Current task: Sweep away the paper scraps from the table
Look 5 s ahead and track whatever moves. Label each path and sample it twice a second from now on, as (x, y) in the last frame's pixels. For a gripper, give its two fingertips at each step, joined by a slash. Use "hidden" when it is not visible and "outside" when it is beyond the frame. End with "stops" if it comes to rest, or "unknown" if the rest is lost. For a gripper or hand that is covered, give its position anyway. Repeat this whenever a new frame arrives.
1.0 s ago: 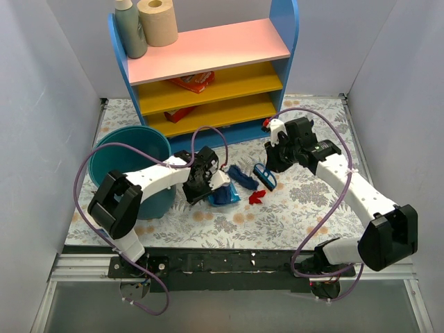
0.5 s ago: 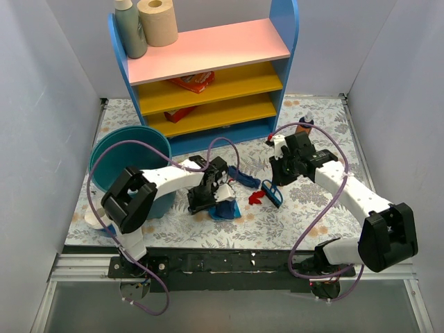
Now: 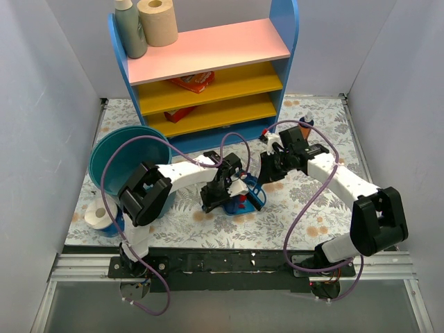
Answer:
blue dustpan: (236, 204) (225, 204) (223, 197) (228, 189) (231, 184) (234, 173) (234, 146) (208, 117) (168, 111) (136, 113) (111, 127)
blue hand brush: (255, 194) (261, 172) (256, 166) (248, 182) (259, 178) (279, 176) (286, 178) (285, 180) (283, 180) (281, 182) (282, 185)
red paper scrap: (242, 200) (240, 194) (234, 189) hidden hidden hidden hidden hidden hidden hidden (138, 143)
long dark blue paper scrap: (246, 178) (243, 174) (240, 177) (235, 183) (238, 177) (242, 166) (240, 135) (211, 102) (173, 102) (150, 117) (120, 145)
crumpled dark blue paper scrap: (232, 204) (228, 202) (225, 196) (229, 190) (231, 185) (235, 176) (233, 150) (207, 124) (173, 122) (148, 131) (118, 152)
robot's left gripper: (206, 209)/(208, 212) (194, 211)/(196, 213) (195, 205)/(197, 207) (202, 198)/(203, 201) (203, 196)/(205, 199) (208, 190)/(210, 192) (213, 162)/(215, 165) (182, 139)/(185, 142) (135, 142)/(139, 145) (106, 148)/(111, 151) (79, 161)/(82, 164)
robot's right gripper: (258, 182)/(259, 181) (264, 161)/(265, 160) (258, 157)/(259, 156) (246, 172)/(247, 171) (257, 168)/(258, 167) (276, 163)/(278, 162) (289, 171)/(291, 170) (288, 170)/(289, 170) (286, 170)/(288, 170) (285, 173)/(286, 172) (286, 176)/(287, 176)

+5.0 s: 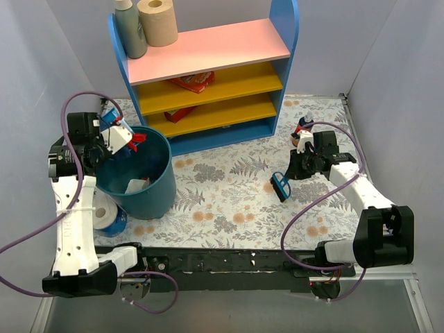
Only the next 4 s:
blue dustpan: (111, 126) (110, 130) (110, 116) (135, 64) (243, 88) (260, 153) (244, 193) stops
blue hand brush: (282, 185) (282, 186) (282, 187) (284, 188) (291, 181) (299, 178) (287, 198) (287, 202) (287, 203)
red paper scrap: (137, 140) (153, 177) (153, 177) (153, 177) (153, 177) hidden hidden hidden hidden
long dark blue paper scrap: (121, 147) (115, 130) (139, 176) (145, 183) (145, 183) hidden hidden hidden hidden
crumpled dark blue paper scrap: (118, 152) (114, 154) (132, 184) (142, 186) (142, 186) hidden hidden hidden hidden
robot's left gripper: (80, 159)/(84, 163) (64, 143)/(65, 148) (61, 125)/(62, 130) (94, 78)/(98, 82) (210, 99)/(212, 103) (230, 170)/(232, 174) (217, 201)/(218, 204) (215, 198)/(220, 209) (229, 169)/(238, 190)
robot's right gripper: (286, 176)/(287, 176) (286, 177)/(287, 177) (287, 179)/(288, 179) (288, 179)/(290, 179) (296, 171)/(297, 170) (303, 169)/(304, 169) (291, 187)/(292, 186) (291, 193)/(301, 191) (308, 162)/(330, 157)

